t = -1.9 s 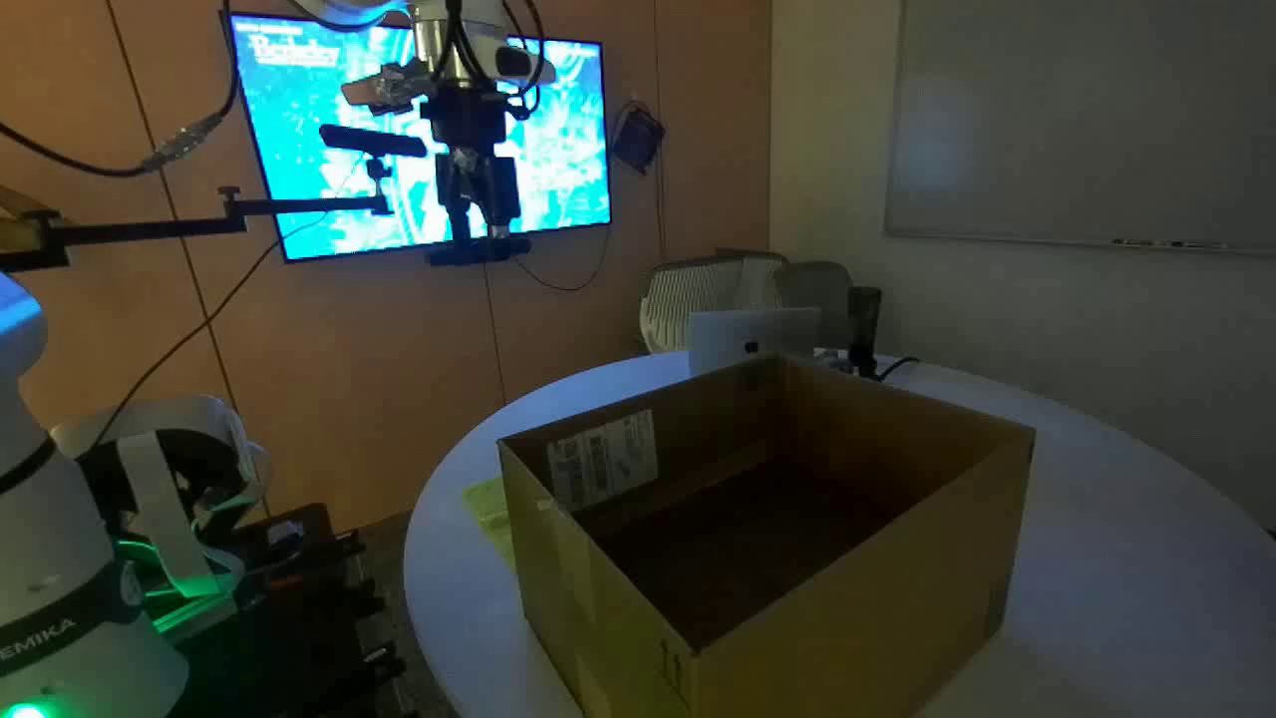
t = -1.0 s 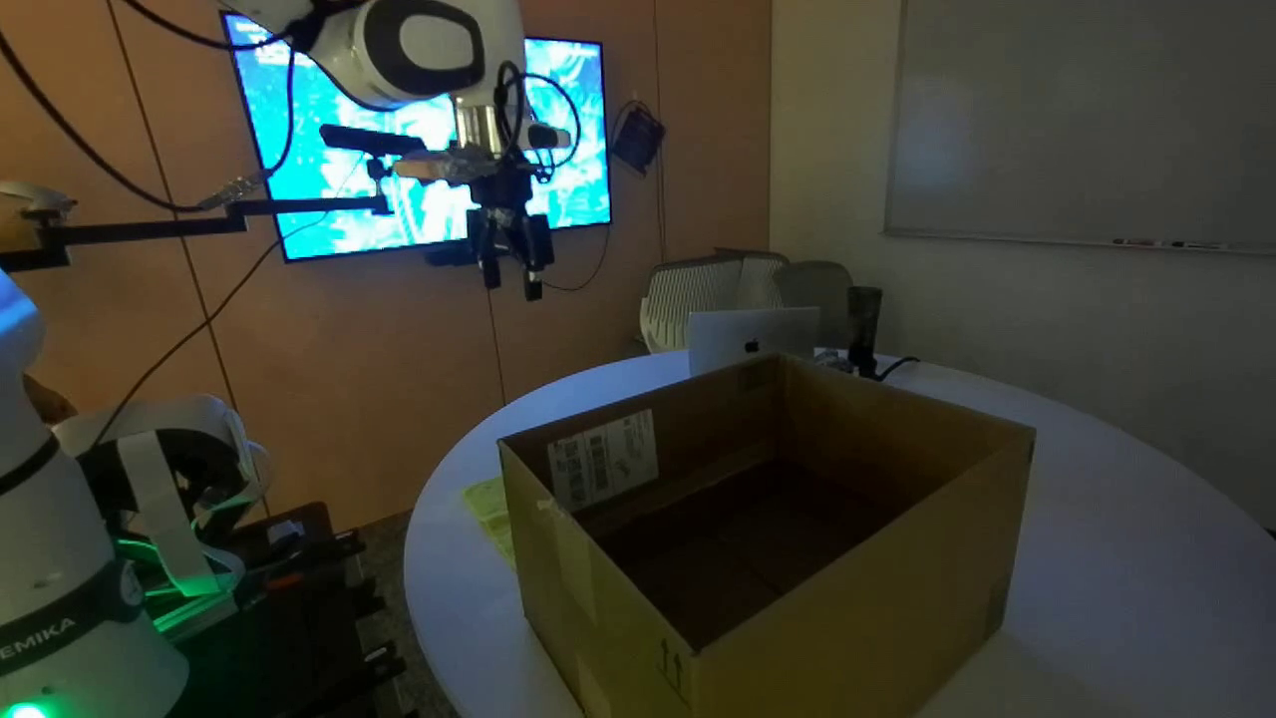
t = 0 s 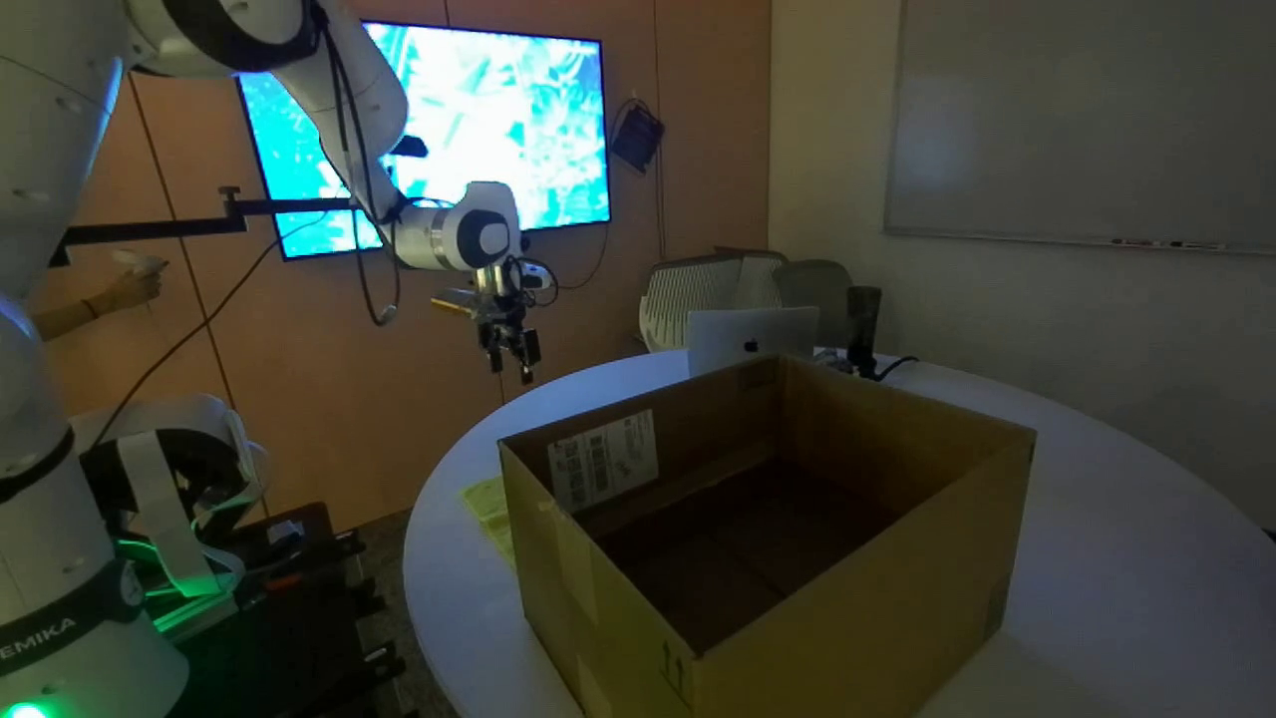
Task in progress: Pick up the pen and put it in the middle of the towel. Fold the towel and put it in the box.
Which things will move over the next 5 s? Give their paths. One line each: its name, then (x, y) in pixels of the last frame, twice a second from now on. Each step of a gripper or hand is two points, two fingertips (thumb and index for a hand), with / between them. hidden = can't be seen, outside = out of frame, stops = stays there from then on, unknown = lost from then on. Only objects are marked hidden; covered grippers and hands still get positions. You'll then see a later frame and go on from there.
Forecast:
human hand: (144, 269)/(162, 273) (145, 288)/(162, 292) (146, 307)/(163, 311) (164, 310)/(182, 310) (167, 323)/(185, 323) (165, 324)/(183, 324) (159, 313)/(177, 313) (152, 301)/(170, 301) (110, 296)/(128, 299) (89, 304)/(107, 310) (86, 317)/(106, 325)
gripper: (529, 381)/(500, 371) (518, 391)/(498, 378) (508, 413)/(490, 399) (516, 425)/(498, 411) (531, 437)/(513, 423) (536, 444)/(518, 431) (535, 438)/(527, 432) (535, 438)/(532, 436) (548, 419)/(545, 418) (558, 423)/(555, 421) (571, 462)/(567, 461)

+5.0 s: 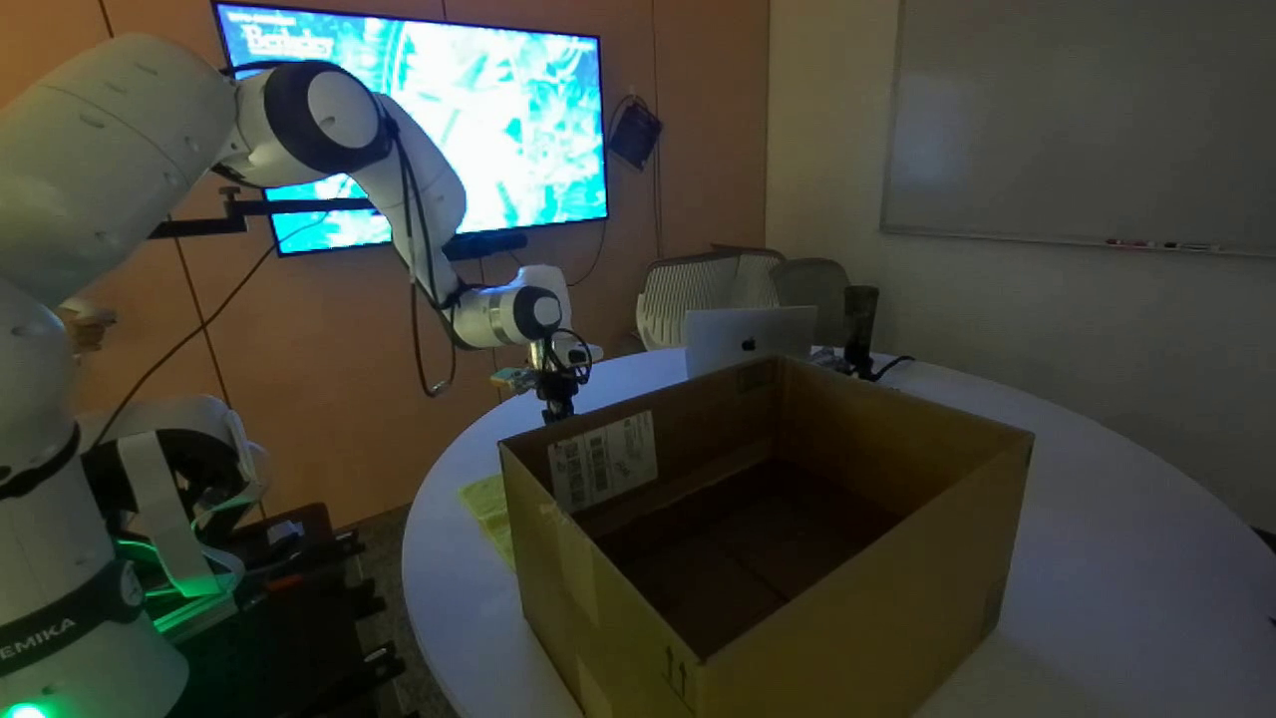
gripper: (571, 462)/(567, 461) (569, 485)/(566, 484) (567, 492)/(562, 489) (570, 479)/(559, 469) (551, 461)/(541, 444) (528, 481)/(527, 455) (508, 506)/(513, 476) (495, 529)/(502, 495) (497, 556)/(503, 519) (509, 563)/(514, 524) (523, 576)/(522, 536)

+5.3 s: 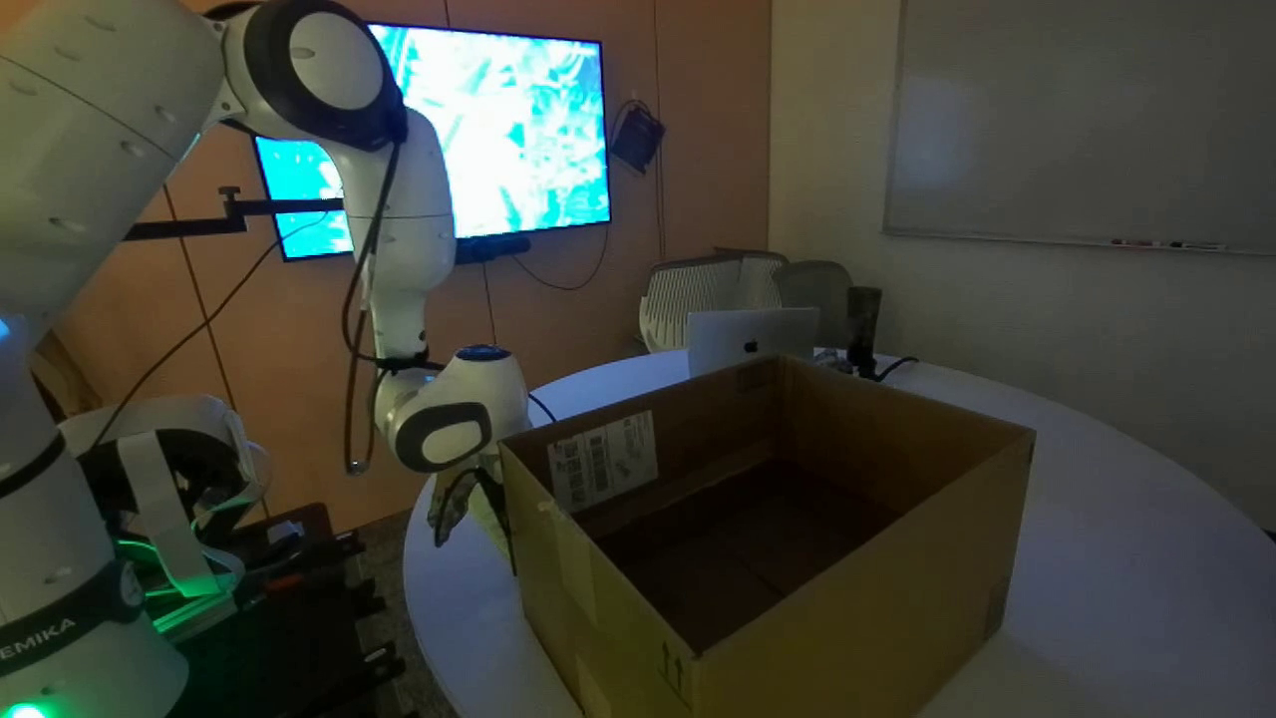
yellow towel: (530, 511) (526, 508) (522, 505) (517, 499) (508, 481) (497, 485) stops
gripper: (529, 575)/(527, 539) (532, 557)/(530, 546) (521, 535)/(521, 533) (527, 491)/(526, 489) (491, 451)/(490, 449) (446, 473)/(444, 472) (455, 487)/(442, 475) (459, 449)/(419, 429) (444, 458)/(393, 445) (447, 474)/(394, 475) (457, 465)/(409, 479)

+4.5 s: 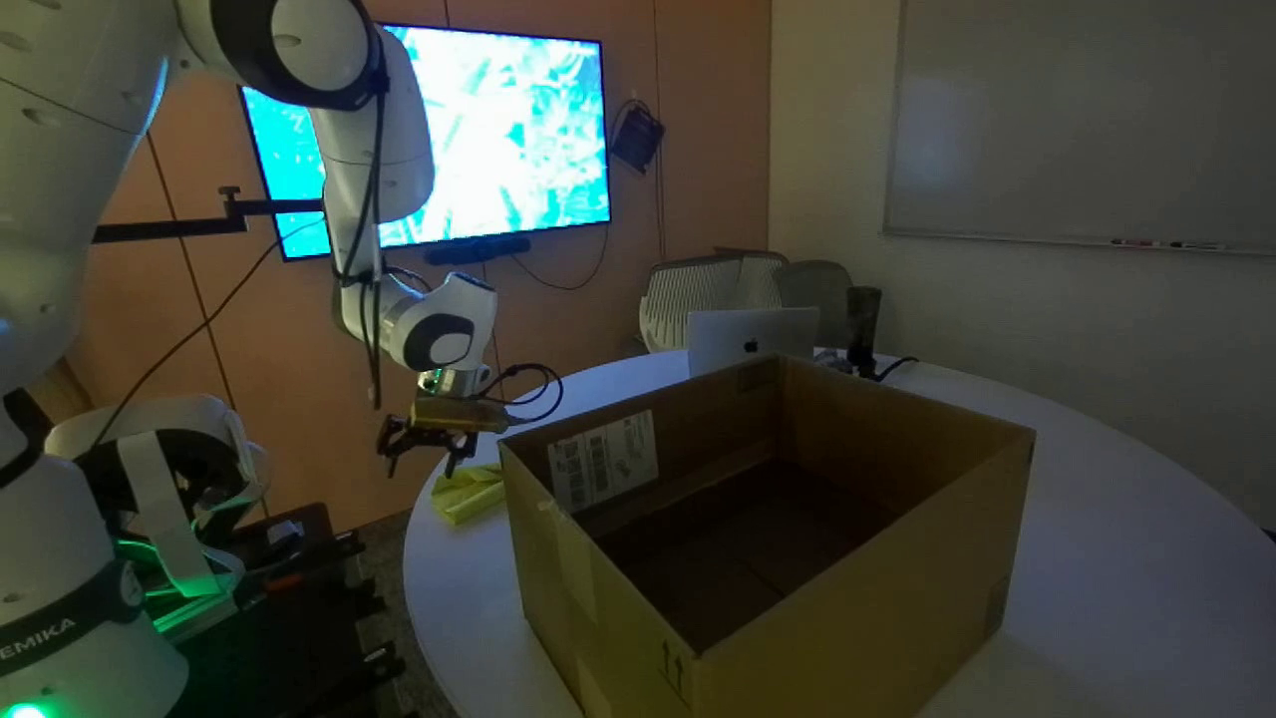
yellow towel: (494, 489) (494, 489) (494, 489) (494, 489) (494, 489) (494, 489) (494, 489) (494, 489) (498, 484) (509, 471) (518, 471)
gripper: (447, 473)/(393, 473) (457, 466)/(409, 479) (452, 463)/(407, 483) (454, 468)/(409, 491) (451, 477)/(405, 501) (459, 494)/(412, 517) (458, 503)/(423, 519) (453, 505)/(448, 508) (470, 489)/(466, 491) (505, 448)/(501, 451) (515, 465)/(512, 466)

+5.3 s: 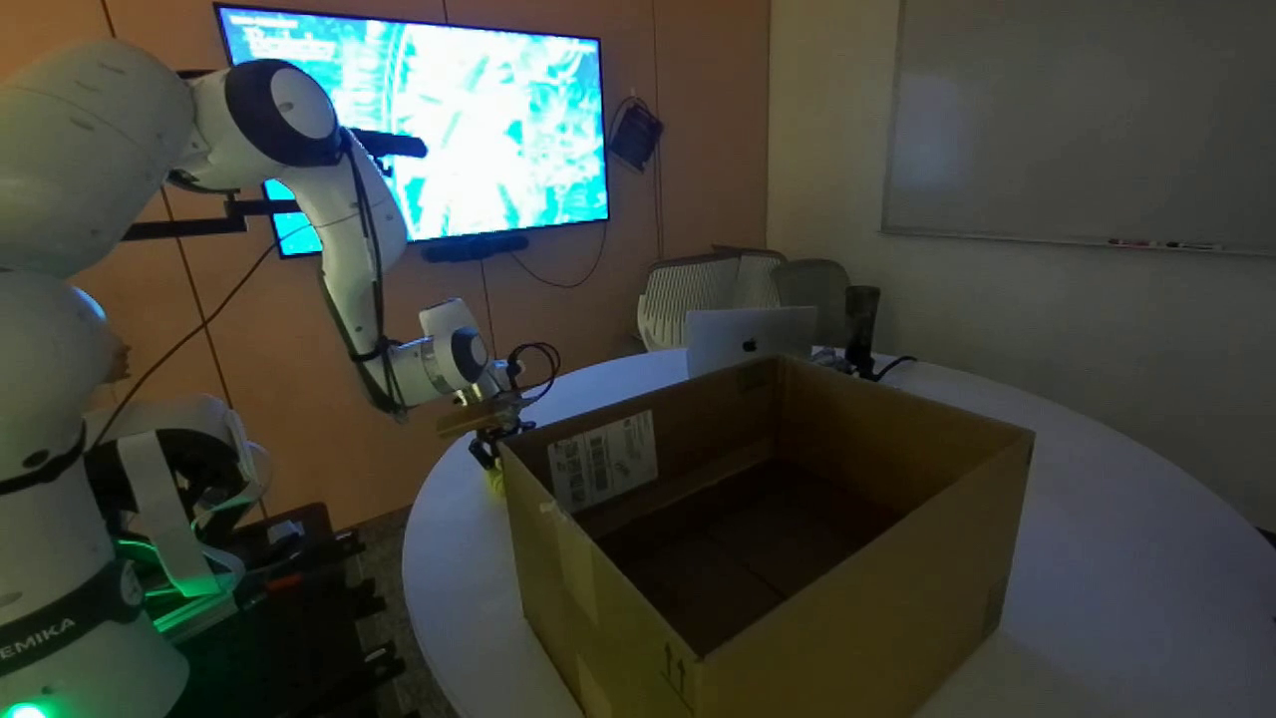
human hand: (114, 349)/(128, 353) (112, 330)/(128, 333) (112, 312)/(130, 314) (128, 306)/(148, 308) (145, 300)/(166, 302) (160, 303)/(182, 305) (175, 314)/(196, 317) (190, 325)/(210, 329) (196, 325)/(216, 329) (203, 325)/(223, 329) (214, 329)/(235, 333)
gripper: (522, 472)/(519, 473) (534, 466)/(520, 469) (565, 447)/(528, 456) (574, 447)/(536, 453) (592, 425)/(555, 429) (579, 417)/(537, 423) (587, 421)/(545, 430) (600, 432)/(558, 441) (609, 448)/(568, 457) (621, 445)/(580, 453) (635, 438)/(594, 447)

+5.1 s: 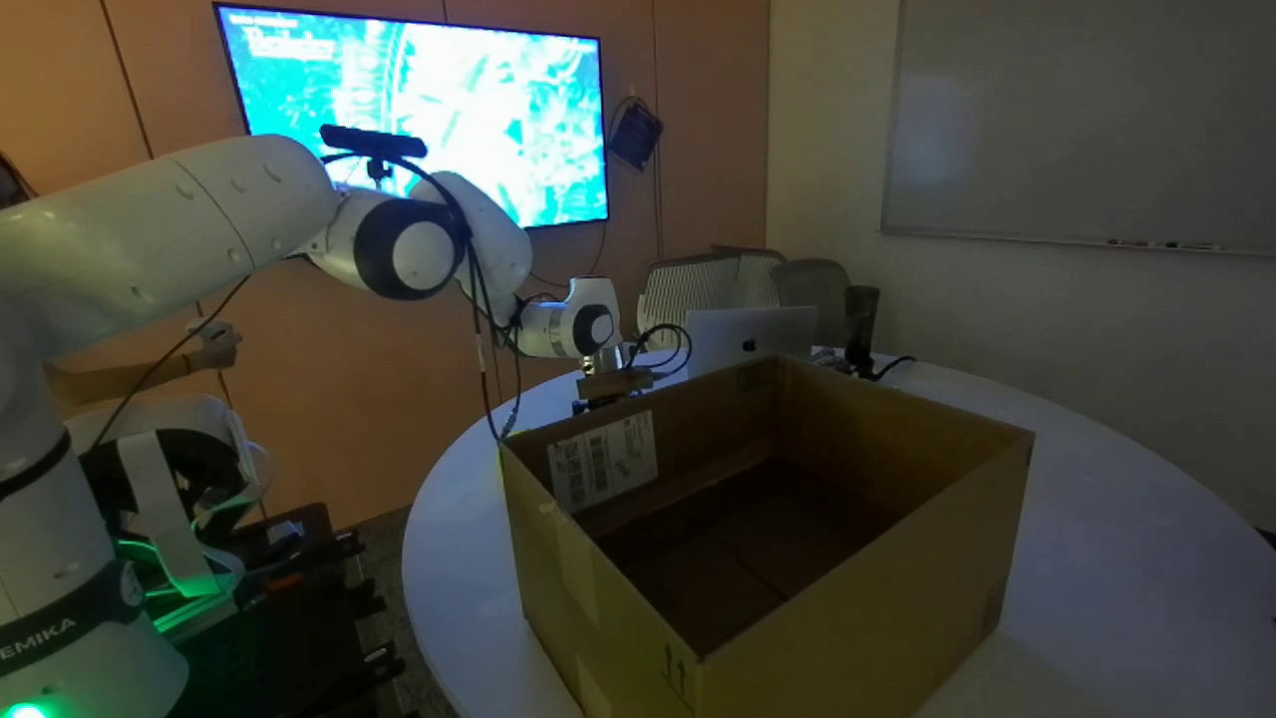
yellow towel: (532, 471) (532, 471) (532, 471) (532, 471) hidden hidden (509, 450) (487, 461) (476, 473) (474, 468) (473, 457)
human hand: (217, 331)/(239, 335) (210, 342)/(232, 346) (191, 335)/(211, 337) outside outside outside (76, 300)/(93, 304) (80, 316)/(100, 323) (86, 331)/(106, 339) (75, 298)/(91, 302) (70, 285)/(86, 289)
gripper: (636, 440)/(595, 448) (640, 455)/(597, 461) (635, 460)/(608, 462) (620, 459)/(620, 459) (608, 438)/(607, 438) (569, 429)/(568, 429) (517, 430)/(517, 430) (489, 449)/(489, 449) (481, 466)/(481, 465) (488, 462)/(481, 454) (493, 436)/(477, 418)

